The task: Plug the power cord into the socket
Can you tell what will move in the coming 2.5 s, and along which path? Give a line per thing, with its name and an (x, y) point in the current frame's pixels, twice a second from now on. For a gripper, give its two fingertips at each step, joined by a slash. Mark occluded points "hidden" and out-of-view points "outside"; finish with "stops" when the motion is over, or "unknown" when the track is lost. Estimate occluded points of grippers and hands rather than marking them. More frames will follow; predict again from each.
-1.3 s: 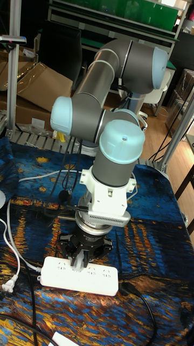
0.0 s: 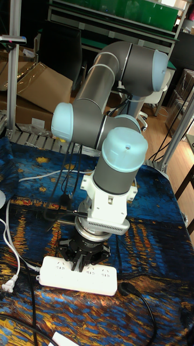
gray power plug: (78, 264) (79, 263) (81, 263) (82, 262) stops
white power strip: (78, 276) (80, 275) (83, 274) (85, 273) stops
black power plug: (128, 289) (130, 289) (132, 289) (133, 289) stops
black two-finger gripper: (73, 270)/(81, 272) (73, 269)/(82, 271) (74, 268)/(83, 270) (74, 268)/(85, 269) (79, 265)/(86, 266) (85, 262)/(88, 263)

